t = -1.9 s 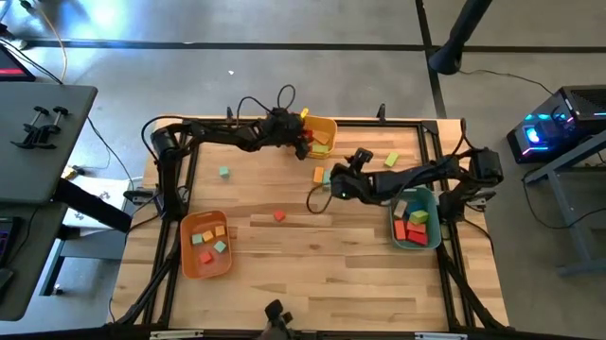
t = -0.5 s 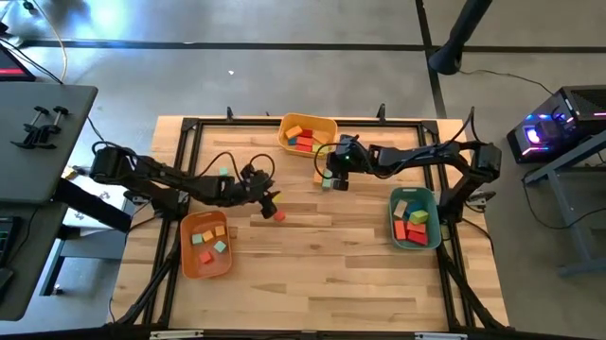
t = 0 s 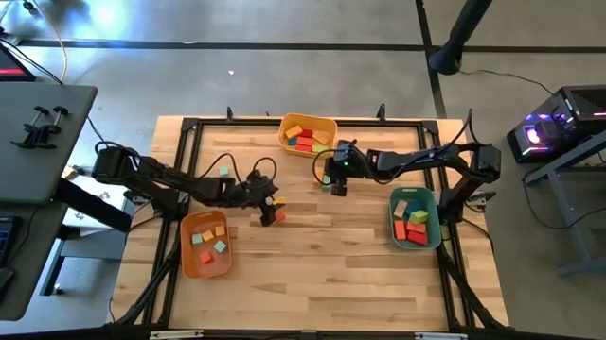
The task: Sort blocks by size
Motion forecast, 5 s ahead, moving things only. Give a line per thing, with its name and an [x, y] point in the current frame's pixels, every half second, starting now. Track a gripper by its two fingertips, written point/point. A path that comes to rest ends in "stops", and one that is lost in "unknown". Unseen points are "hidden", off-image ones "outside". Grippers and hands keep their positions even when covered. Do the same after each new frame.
small red cube: [279, 215] [279, 215] [281, 215] [283, 214] [258, 224] [226, 236] [207, 243] stops
small teal cube: [223, 172] [223, 172] [223, 172] [223, 172] [223, 172] [223, 172] hidden [223, 172] [223, 172] [219, 186] [218, 192]
robot's left gripper: [279, 190]/[284, 204] [279, 195]/[285, 210] [279, 203]/[286, 217] [282, 211]/[285, 217] [224, 224]/[227, 228] [197, 235]/[208, 243] [210, 185]/[225, 190] [216, 162]/[229, 168] [219, 167]/[230, 174] [221, 174]/[225, 177] [218, 181]/[221, 184]
robot's right gripper: [325, 173]/[327, 163] [324, 175]/[326, 164] [322, 176]/[323, 165] [322, 175]/[323, 165] [309, 160]/[311, 149] [316, 159]/[316, 149] [316, 159]/[317, 149] [317, 165]/[317, 155] [316, 176]/[316, 165] [315, 182]/[315, 172] [314, 195]/[314, 184]

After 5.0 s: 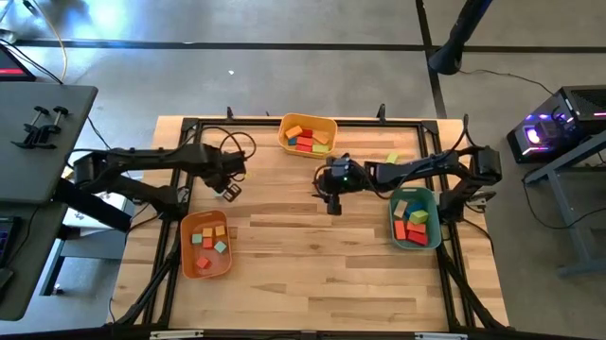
small teal cube: [218, 192] hidden hidden hidden hidden hidden hidden hidden hidden [218, 239] [218, 239]
robot's left gripper: [218, 181]/[221, 184] [208, 191]/[224, 199] [215, 191]/[227, 197] [222, 189]/[228, 194] [235, 186]/[241, 190] [275, 178]/[278, 183] [276, 213]/[277, 219] [218, 226]/[223, 232] [213, 224]/[220, 232] [248, 209]/[256, 221] [282, 206]/[290, 216]
robot's right gripper: [314, 195]/[314, 184] [318, 196]/[318, 185] [318, 216]/[318, 205] [317, 240]/[319, 228] [315, 229]/[320, 217] [316, 227]/[320, 216] [316, 227]/[320, 216] [316, 227]/[320, 216] [315, 226]/[320, 215] [328, 218]/[333, 207] [348, 212]/[353, 201]

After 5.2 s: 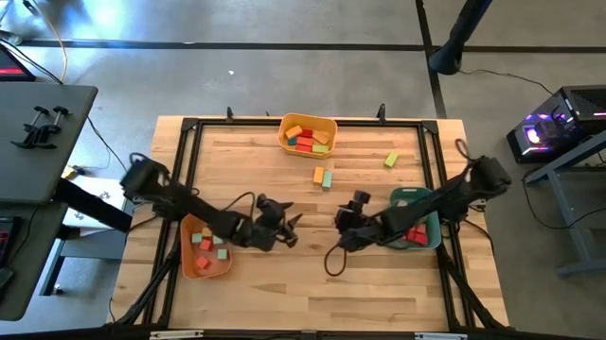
teal rectangular block: [327, 179] [327, 179] [327, 179] [326, 181] [312, 224] [313, 226] [310, 207] [303, 186] [302, 182] hidden hidden
robot's left gripper: [294, 204]/[301, 213] [316, 184]/[325, 194] [290, 175]/[302, 185] [283, 185]/[295, 195] [288, 198]/[298, 210] [311, 223]/[318, 236] [306, 211]/[314, 224] [300, 198]/[309, 210] [305, 179]/[317, 191] [300, 180]/[311, 192] [304, 197]/[311, 210]
robot's right gripper: [336, 216]/[340, 206] [348, 221]/[352, 210] [332, 204]/[336, 194] [324, 194]/[328, 185] [311, 222]/[313, 211] [332, 220]/[335, 208] [338, 225]/[342, 213] stops

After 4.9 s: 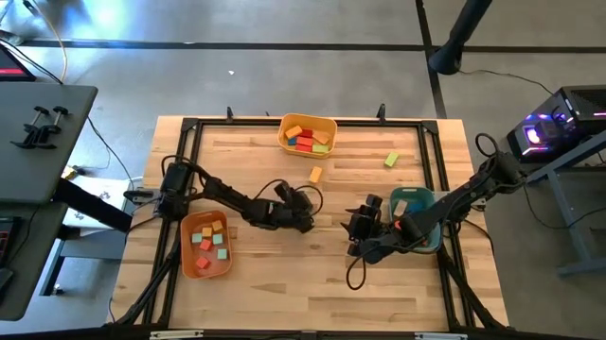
teal rectangular block: hidden [304, 200] [306, 205] [309, 214] [312, 221] [312, 218] [312, 217] [312, 216] [312, 215] hidden hidden
robot's left gripper: [303, 195]/[310, 207] [306, 201]/[312, 217] [295, 195]/[304, 208] [304, 199]/[311, 214] [317, 214]/[314, 231] [317, 209]/[313, 225] [321, 217]/[312, 233] [320, 215]/[310, 229] [318, 212]/[310, 226] [322, 210]/[318, 219] [314, 204]/[313, 215]

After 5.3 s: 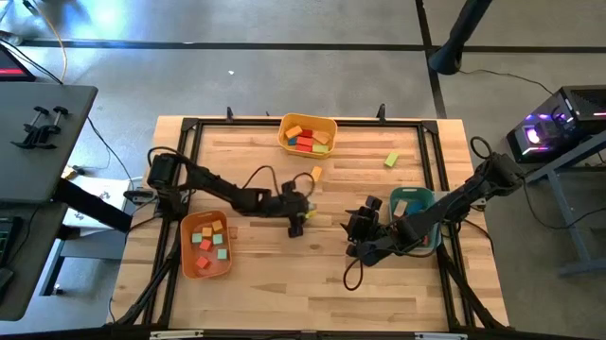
teal rectangular block: hidden hidden [304, 209] [304, 209] [304, 210] [305, 210] [309, 186] hidden hidden [291, 142] [291, 142]
robot's left gripper: [310, 204]/[311, 215] [309, 206]/[311, 217] [321, 202]/[324, 213] [306, 199]/[312, 214] [305, 202]/[312, 216] [304, 204]/[311, 217] [307, 193]/[309, 198] [305, 138]/[307, 142] [294, 126]/[303, 136] [305, 153]/[311, 166] [297, 184]/[302, 200]
robot's right gripper: [341, 223]/[346, 212] [341, 222]/[346, 211] [341, 222]/[346, 211] [341, 222]/[346, 211] [341, 222]/[346, 211] [341, 222]/[346, 211] [341, 226]/[346, 214] [343, 226]/[347, 215] [347, 224]/[352, 213] [365, 221]/[372, 211] [345, 220]/[352, 211]

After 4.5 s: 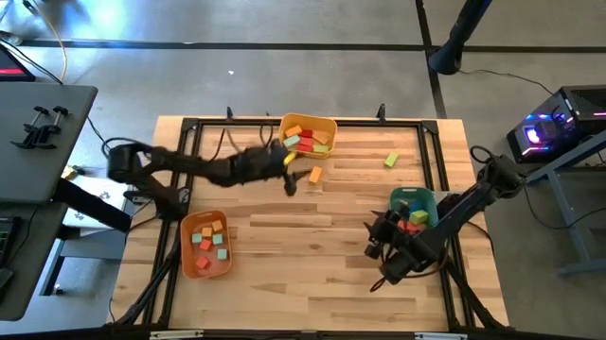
robot's left gripper: [305, 153]/[311, 166] [297, 184]/[302, 200] [294, 186]/[300, 202] [294, 188]/[300, 204] [294, 189]/[300, 204] [294, 189]/[300, 204] [294, 191]/[300, 206] [295, 192]/[301, 207] [297, 187]/[303, 202] [288, 150]/[297, 164] [276, 129]/[287, 140]
robot's right gripper: [365, 221]/[372, 211] [345, 220]/[352, 211] [343, 184]/[348, 175] [375, 155]/[382, 149] [391, 154]/[400, 150] [387, 160]/[401, 155] [386, 164]/[400, 159] [386, 165]/[392, 162] [378, 152]/[382, 149] [349, 142]/[352, 137] [316, 132]/[318, 126]

